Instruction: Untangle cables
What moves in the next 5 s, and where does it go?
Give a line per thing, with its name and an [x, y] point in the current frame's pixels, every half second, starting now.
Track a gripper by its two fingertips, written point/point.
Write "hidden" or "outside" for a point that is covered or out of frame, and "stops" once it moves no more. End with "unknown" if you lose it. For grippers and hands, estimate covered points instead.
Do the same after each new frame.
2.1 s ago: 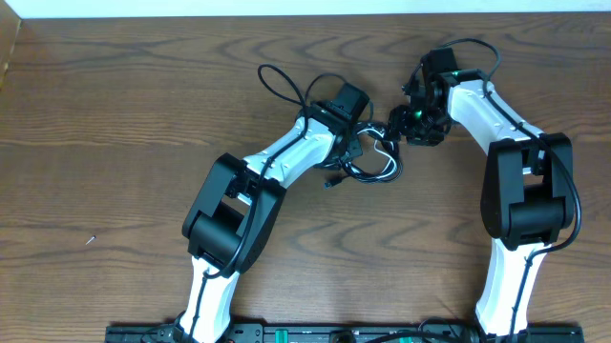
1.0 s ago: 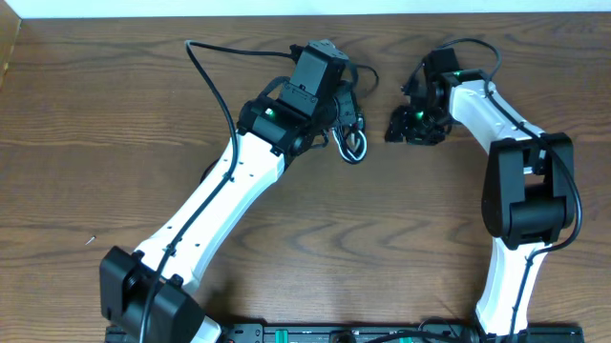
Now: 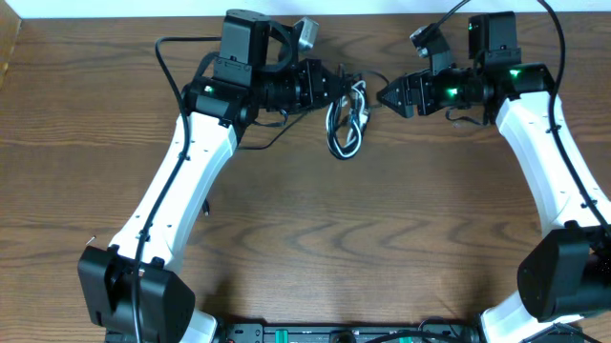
black cable: [307, 128] [305, 124] [313, 104] [321, 134] [325, 135] [325, 135] [325, 135] [325, 135] [322, 134] [313, 132] [304, 129]
white cable: [347, 120] [342, 126] [375, 128] [395, 162] [395, 162] [395, 162] [395, 162] [396, 162] [396, 161] [381, 148] [363, 138]
robot's left gripper: [347, 86]/[349, 86] [354, 72]/[355, 71] [311, 31]/[311, 30] [265, 81]/[266, 81] [289, 101]/[299, 99] [356, 141]/[372, 146] [392, 162]/[406, 173] [394, 171]/[406, 182] [396, 175]/[397, 176] [380, 123]/[382, 123] [348, 118]/[349, 118]
robot's right gripper: [377, 96]/[401, 88] [348, 117]/[365, 117] [388, 128]/[406, 134] [416, 147]/[435, 152] [406, 137]/[427, 141] [436, 127]/[457, 134] [448, 128]/[468, 136] [447, 129]/[468, 137] [445, 130]/[466, 137] [406, 124]/[422, 128] [393, 116]/[406, 120]

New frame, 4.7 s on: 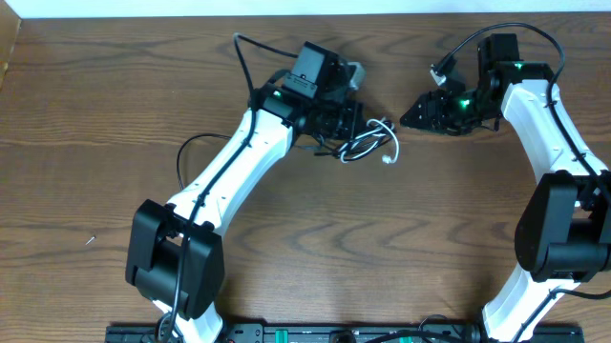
black cable: [307, 131] [301, 128] [296, 125] [298, 120] [297, 112] [292, 105] [300, 96] [302, 93] [302, 99] [303, 105] [306, 115]
white cable: [370, 140] [358, 137] [347, 133] [346, 125] [349, 117] [348, 118] [357, 130] [362, 118] [366, 134] [371, 151] [377, 165]
robot's left gripper: [362, 124]/[364, 125] [346, 116]/[348, 116] [344, 114]/[346, 113] [349, 104]/[351, 104] [325, 79]/[326, 79] [337, 24]/[337, 23] [337, 11]/[337, 12] [332, 11]/[333, 12] [332, 11]/[333, 11] outside outside
robot's right gripper: [401, 121]/[416, 125] [378, 117]/[390, 119] [348, 111]/[365, 116] [347, 128]/[361, 133] [379, 130]/[392, 136] [389, 132]/[407, 138] [381, 112]/[401, 113] [356, 119]/[377, 109] [353, 125]/[367, 118] [360, 137]/[360, 137] [374, 181]/[374, 181]

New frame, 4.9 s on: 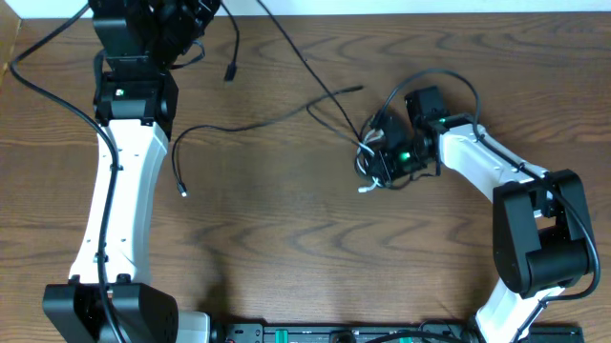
black cable: [304, 111] [313, 131] [320, 148] [325, 157] stops
white cable: [374, 164] [386, 167] [395, 169] [399, 167] stops
robot's left gripper: outside outside outside [227, 14]/[229, 13] [267, 87]/[269, 86] [310, 127]/[324, 124] [342, 146]/[357, 144] [355, 152]/[370, 151] [364, 161]/[377, 161] stops
robot's right gripper: [368, 173]/[368, 173] [377, 193]/[387, 191] [376, 189]/[399, 187] [378, 174]/[406, 172] [403, 112]/[431, 116] [434, 110]/[465, 118] [434, 117]/[466, 125] [434, 123]/[467, 130] stops

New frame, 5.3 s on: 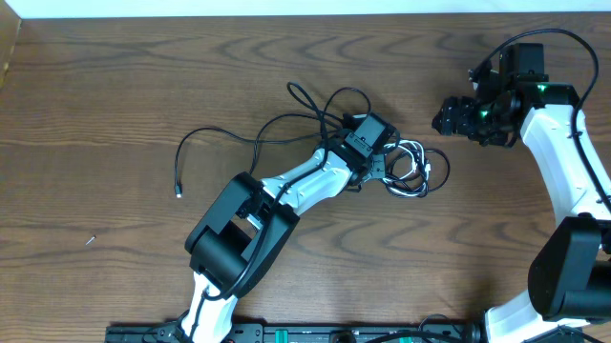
black cable: [328, 158] [328, 158] [328, 158] [328, 158] [329, 159] [327, 159] [310, 155] [293, 150] [282, 148] [280, 148] [276, 151]
white cable: [403, 168] [402, 170] [402, 170] [402, 170] [404, 171] [404, 170] [385, 152] [366, 134] [355, 123] [354, 123] [355, 131]
robot's left gripper: [361, 163]/[375, 163] [368, 158]/[382, 159] [386, 157]/[402, 161] [386, 160]/[403, 166] [391, 159]/[410, 170] [397, 166]/[398, 167] [395, 120]/[396, 121] [343, 113]/[344, 113] [335, 109]/[336, 110] [334, 108]/[336, 108] [343, 93]/[345, 93]
robot's right gripper: [434, 123]/[467, 131] [434, 121]/[468, 129] [434, 121]/[468, 129] [434, 121]/[468, 129] [434, 121]/[468, 129] [434, 121]/[467, 129] [419, 116]/[448, 122] [403, 110]/[423, 115] [382, 114]/[400, 116] [366, 125]/[384, 128] [383, 142]/[392, 145]

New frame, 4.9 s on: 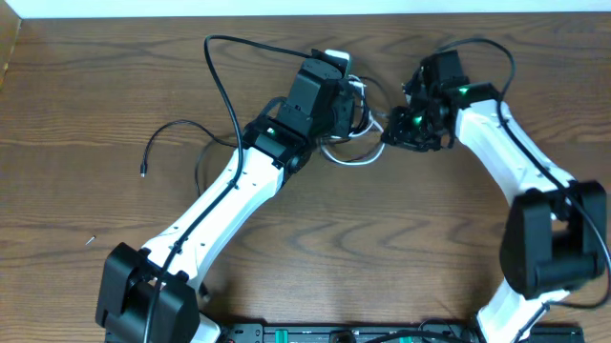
black cable: [275, 148] [282, 164] [289, 174] [296, 175] [307, 170] [307, 170] [307, 168] [297, 152] [291, 135] [286, 136] [280, 142]
white cable: [353, 129] [363, 142] [369, 150] [371, 151] [390, 142] [390, 144] [393, 143] [378, 128] [391, 130] [381, 133] [363, 135]
robot's left gripper: [341, 94]/[342, 94] [331, 69]/[333, 70] [236, 51]/[238, 51] [286, 80]/[294, 81] [329, 101]/[355, 108] [379, 123]/[404, 133] [390, 144]/[392, 145] [325, 94]/[326, 94] [236, 66]/[238, 66] [197, 67]/[199, 67] [235, 75]/[236, 75]
robot's right gripper: [383, 140]/[393, 143] [396, 136]/[396, 136] [434, 136]/[434, 136] [419, 124]/[419, 124] [425, 110]/[425, 110] [426, 113]/[426, 113] [438, 119]/[438, 119] [459, 137]/[459, 137] [481, 144]/[481, 144] [474, 142]/[474, 142] [439, 134]/[455, 137]

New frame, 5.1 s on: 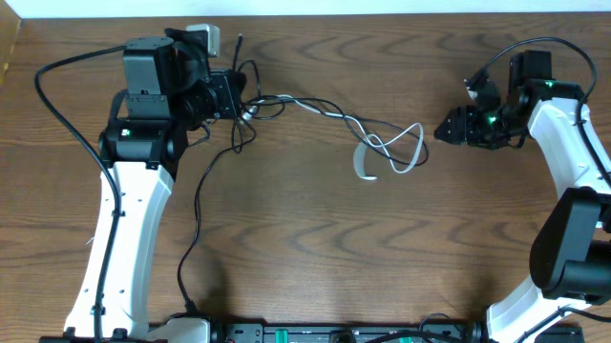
black cable: [279, 143] [296, 139] [303, 144] [309, 149] [313, 152] [313, 152] [315, 150] [321, 143] [324, 138] [315, 145] [311, 152]
white cable: [359, 135] [365, 132] [374, 139] [384, 146] [390, 150] [390, 150] [388, 150] [384, 151] [375, 156] [355, 170] [342, 177]
robot's left gripper: [243, 76]/[245, 76] [283, 70]/[284, 71] [312, 84]/[313, 85] [312, 87]/[313, 88] [311, 87]/[312, 88] [310, 87]/[312, 88] [310, 89]/[311, 89] [283, 81]/[285, 82] [225, 94]/[227, 93] [176, 103]/[178, 102] [137, 113]/[140, 112]
robot's right gripper: [435, 134]/[457, 137] [415, 111]/[436, 110] [352, 115]/[370, 98] [358, 103]/[377, 85] [350, 126]/[365, 104] [345, 138]/[360, 112] [349, 135]/[352, 129] [432, 95]/[432, 95] [492, 126]/[492, 126] [508, 137]/[508, 137] [515, 140]/[515, 140]

